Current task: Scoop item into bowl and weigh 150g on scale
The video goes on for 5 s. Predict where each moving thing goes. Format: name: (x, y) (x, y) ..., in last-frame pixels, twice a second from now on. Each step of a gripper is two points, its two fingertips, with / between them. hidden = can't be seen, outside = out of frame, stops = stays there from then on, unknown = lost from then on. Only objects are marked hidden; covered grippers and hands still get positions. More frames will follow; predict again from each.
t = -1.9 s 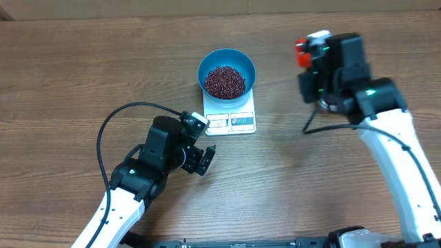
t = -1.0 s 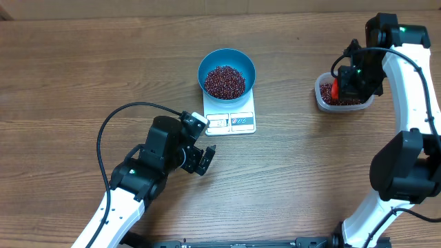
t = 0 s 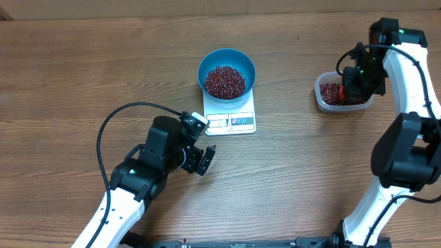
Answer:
red measuring scoop: (345, 92) (347, 90) (348, 91) (349, 94) (359, 93) (355, 93) (338, 92) (333, 90) (331, 88) (338, 85) (345, 83)
robot's right gripper: (347, 97)/(347, 97) (348, 92)/(348, 92) (348, 88)/(349, 88) (350, 92)/(350, 92) (365, 91)/(365, 91) (357, 95)/(357, 95) (341, 97)/(341, 97) (331, 103)/(331, 103) (329, 100)/(329, 100) (341, 95)/(341, 95) (350, 95)/(350, 95)

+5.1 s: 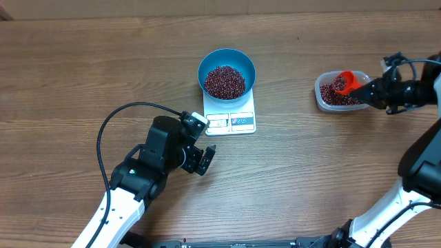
red measuring scoop: (347, 83) (340, 76) (290, 68) (245, 65) (231, 67) (232, 56) hidden (250, 45) (343, 48) (355, 71) (357, 81)
robot's right gripper: (352, 95)/(352, 95) (345, 90)/(345, 90) (306, 84)/(306, 84) (251, 76)/(251, 76) (238, 75)/(238, 75) (241, 73)/(241, 73) (243, 72)/(243, 72) (262, 62)/(262, 62) (346, 66)/(346, 66) (361, 87)/(361, 87) (357, 98)/(357, 98)

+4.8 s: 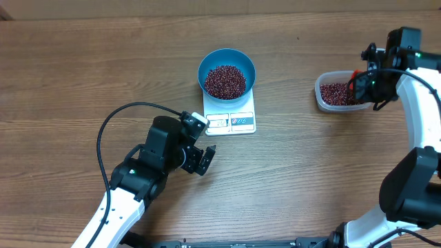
red measuring scoop: (358, 80) (356, 81) (351, 82) (343, 84) (340, 88) (342, 92) (349, 90) (350, 87) (336, 80) (285, 61) (238, 64)
robot's right gripper: (358, 96)/(358, 96) (355, 99)/(355, 99) (349, 101)/(349, 101) (339, 103)/(339, 103) (331, 104)/(331, 104) (346, 104)/(346, 104) (351, 102)/(351, 102) (353, 100)/(353, 100) (338, 94)/(338, 94) (290, 76)/(290, 76) (247, 79)/(247, 79)

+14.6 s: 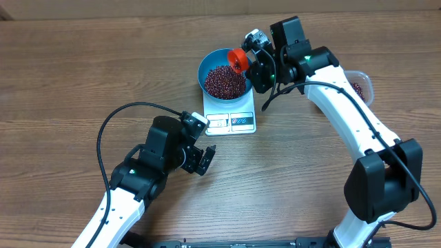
red measuring scoop: (239, 61) (239, 62) (239, 62) (237, 62) (234, 63) (247, 58) (311, 55) (360, 56) hidden hidden (294, 42)
robot's right gripper: (249, 75)/(249, 75) (248, 75)/(248, 75) (248, 75)/(248, 75) (248, 75)/(248, 75) (248, 75)/(248, 75) (256, 70)/(256, 70) (328, 60)/(328, 60) (364, 81)/(364, 81) (361, 86)/(361, 86) (353, 82)/(353, 82) (281, 59)/(281, 59)

